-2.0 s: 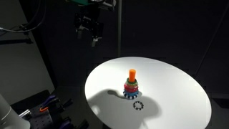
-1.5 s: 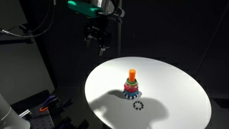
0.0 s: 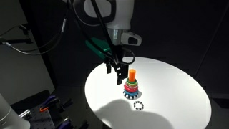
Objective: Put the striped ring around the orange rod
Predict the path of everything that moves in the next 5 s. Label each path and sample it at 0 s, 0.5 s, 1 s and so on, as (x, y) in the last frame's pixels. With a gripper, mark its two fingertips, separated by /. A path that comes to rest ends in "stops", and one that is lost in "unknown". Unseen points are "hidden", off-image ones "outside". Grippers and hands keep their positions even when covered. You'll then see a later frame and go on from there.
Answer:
gripper: (118, 84)/(109, 74) (124, 91)/(116, 81) (131, 95)/(123, 85) (139, 100)/(131, 88) (144, 107)/(136, 95) (145, 108)/(137, 96) (145, 108)/(137, 96) (146, 109)/(138, 97) (145, 110)/(137, 99) stops

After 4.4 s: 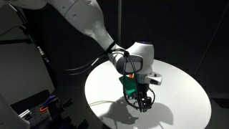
black and white striped ring: (138, 105) (138, 105) (138, 105) (138, 105) (138, 105) (138, 105) (138, 106) (139, 104) (145, 98) (147, 87) (146, 75)
gripper: (145, 111)/(137, 100) (145, 112)/(137, 100) (145, 111)/(138, 100) (144, 110)/(136, 100) (143, 111)/(135, 100) (142, 111)/(135, 101) (142, 113)/(135, 101) (141, 110)/(136, 102) (148, 104)/(143, 96) (153, 92)/(148, 85) (150, 79)/(144, 73)

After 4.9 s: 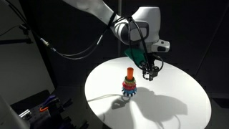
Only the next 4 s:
black and white striped ring: (147, 76) (140, 68) (134, 64) (130, 66) (129, 68) (129, 72) (130, 76) (130, 78) (130, 78)
gripper: (151, 81)/(145, 75) (145, 69)/(138, 64) (137, 66)/(130, 62) (133, 70)/(127, 65) (131, 71)/(125, 66) (133, 71)/(127, 67) (134, 73)/(126, 68) (132, 73)/(123, 67) (130, 71)/(120, 65)

